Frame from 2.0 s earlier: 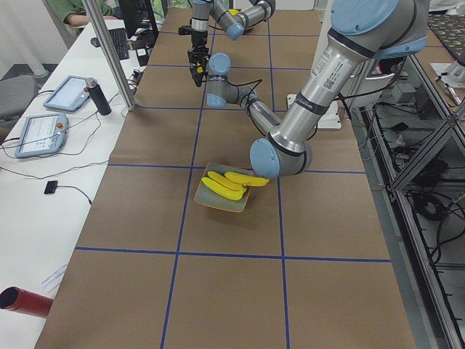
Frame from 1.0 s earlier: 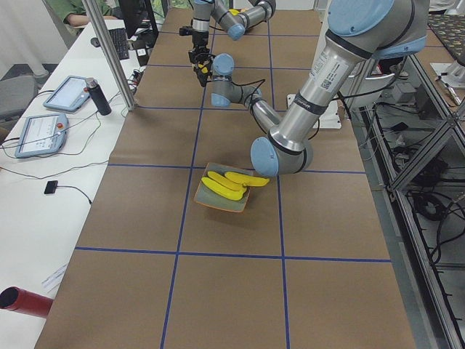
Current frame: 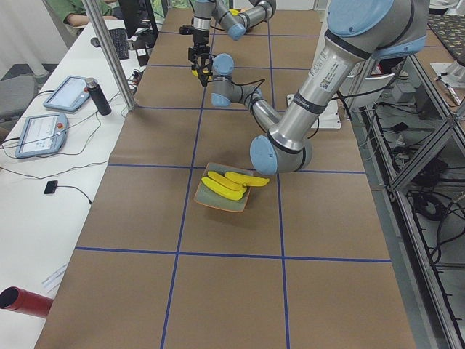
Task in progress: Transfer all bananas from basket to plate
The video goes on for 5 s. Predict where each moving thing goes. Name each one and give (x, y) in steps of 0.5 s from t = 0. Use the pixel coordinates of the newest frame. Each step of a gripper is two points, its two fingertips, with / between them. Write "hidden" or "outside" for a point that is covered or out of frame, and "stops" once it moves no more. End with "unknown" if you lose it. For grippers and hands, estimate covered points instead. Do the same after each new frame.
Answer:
yellow banana: (205, 72) (205, 72) (204, 84) (201, 110) (207, 144) (215, 169) (218, 181) (218, 185) (219, 189) stops
robot's left gripper: (218, 78)/(215, 70) (218, 79)/(215, 71) (217, 92)/(214, 84) (210, 124)/(207, 116) (215, 160)/(213, 151) (218, 182)/(217, 173) (220, 192)/(219, 182) (221, 200)/(221, 190) (221, 201)/(221, 191) (220, 204)/(220, 185) (214, 201)/(214, 182)
robot's right gripper: (195, 71)/(202, 70) (193, 68)/(203, 66) (187, 59)/(198, 57) (185, 55)/(196, 53) stops

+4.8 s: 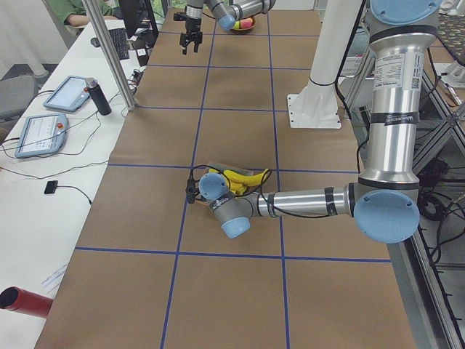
robot's left gripper: (219, 203)/(219, 184) (203, 194)/(203, 173) (174, 178)/(174, 155) (146, 201)/(152, 178) (146, 223)/(155, 201) (151, 228)/(159, 203) (153, 238)/(160, 212) (168, 241)/(172, 214) (180, 253)/(184, 226) (182, 255)/(186, 228) (182, 249)/(186, 223)
robot's right gripper: (186, 55)/(196, 53) (186, 54)/(196, 52) (187, 42)/(195, 38) (193, 22)/(197, 16) (208, 9)/(208, 2) (218, 4)/outside (225, 6)/(226, 1) stops

